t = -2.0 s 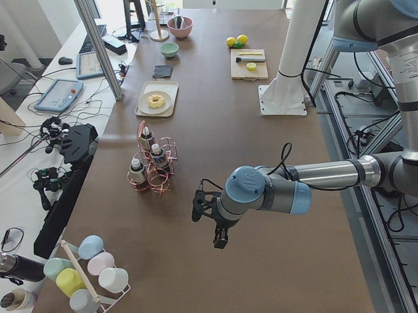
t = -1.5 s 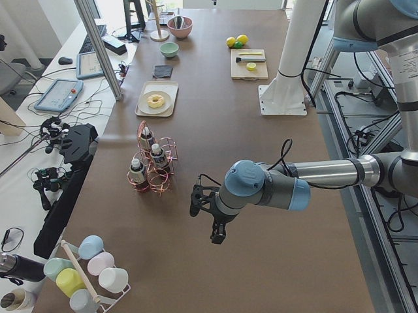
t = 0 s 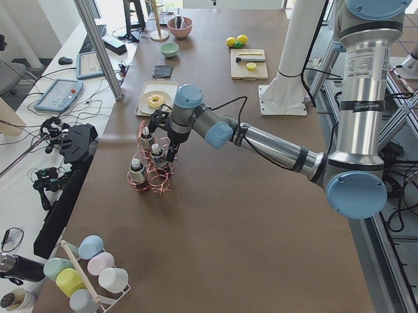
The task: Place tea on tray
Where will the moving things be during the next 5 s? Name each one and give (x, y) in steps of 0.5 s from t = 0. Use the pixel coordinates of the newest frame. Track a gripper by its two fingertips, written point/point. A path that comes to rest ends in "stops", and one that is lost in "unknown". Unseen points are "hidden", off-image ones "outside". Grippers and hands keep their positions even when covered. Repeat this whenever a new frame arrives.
tea bottle with white cap: (160, 160) (160, 160) (160, 160) (160, 160) (160, 158) (159, 156) (158, 153) (159, 144) (175, 123) (195, 101) (201, 96)
robot's left gripper: (170, 161)/(176, 144) (161, 153)/(167, 137) (155, 156)/(161, 142) (155, 155)/(160, 144) (156, 153)/(158, 147) (155, 148)/(158, 142) (153, 144)/(156, 138) (153, 136)/(156, 130) (169, 115)/(171, 109) (191, 89)/(192, 84) (204, 74)/(205, 70)

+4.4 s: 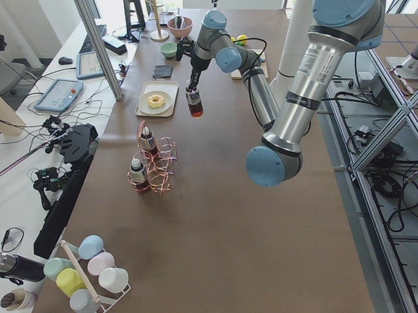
tea bottle with white cap: (194, 102) (200, 96) (206, 91) (212, 85) (213, 87) stops
robot's left gripper: (188, 92)/(190, 87) (204, 75)/(204, 70) (210, 74)/(210, 70) (212, 76)/(212, 72) (213, 77)/(213, 73) (213, 77)/(214, 73) (213, 77)/(214, 67) (203, 83)/(204, 72) (186, 103)/(191, 92) (174, 132)/(183, 119) (169, 147)/(178, 133)
robot's right gripper: (215, 8)/(212, 4) (215, 8)/(212, 4) (215, 8)/(213, 4) (215, 8)/(213, 4) (215, 8)/(213, 4) (214, 8)/(212, 4) (211, 10)/(208, 6) (206, 15)/(204, 12) (207, 29)/(205, 26) (212, 48)/(211, 44) (218, 63)/(216, 57)

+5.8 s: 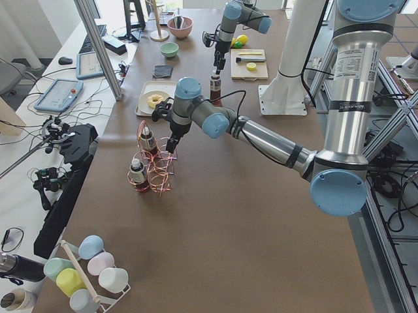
tea bottle with white cap: (215, 88) (215, 88) (209, 85) (194, 79) (180, 72) (168, 73) (157, 75) stops
robot's left gripper: (171, 152)/(180, 137) (171, 152)/(180, 137) (171, 152)/(180, 137) (174, 154)/(183, 138) (190, 172)/(198, 154) (192, 174)/(200, 154) (191, 172)/(200, 153) (193, 173)/(201, 154) (196, 176)/(204, 156) (199, 175)/(207, 155) (201, 192)/(207, 171)
robot's right gripper: (217, 75)/(215, 67) (217, 77)/(215, 71) (216, 76)/(215, 73) (201, 63)/(200, 60) (174, 59)/(174, 56) (157, 59)/(157, 56) (155, 63)/(155, 60) (155, 64)/(155, 60) (156, 65)/(156, 61) (158, 59)/(158, 51) (169, 32)/(169, 26)

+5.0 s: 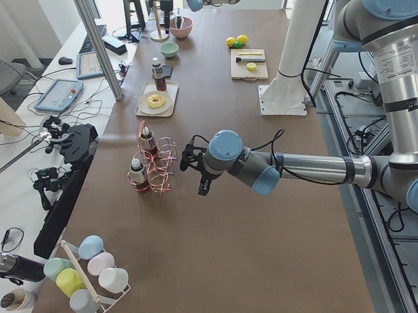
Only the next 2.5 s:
robot's left gripper: (201, 191)/(207, 171) (190, 206)/(196, 184) (183, 221)/(190, 198) (188, 228)/(195, 204) stops
robot's right gripper: (169, 33)/(168, 26) (187, 16)/(185, 10) (203, 9)/(200, 4) (210, 7)/(208, 2) stops

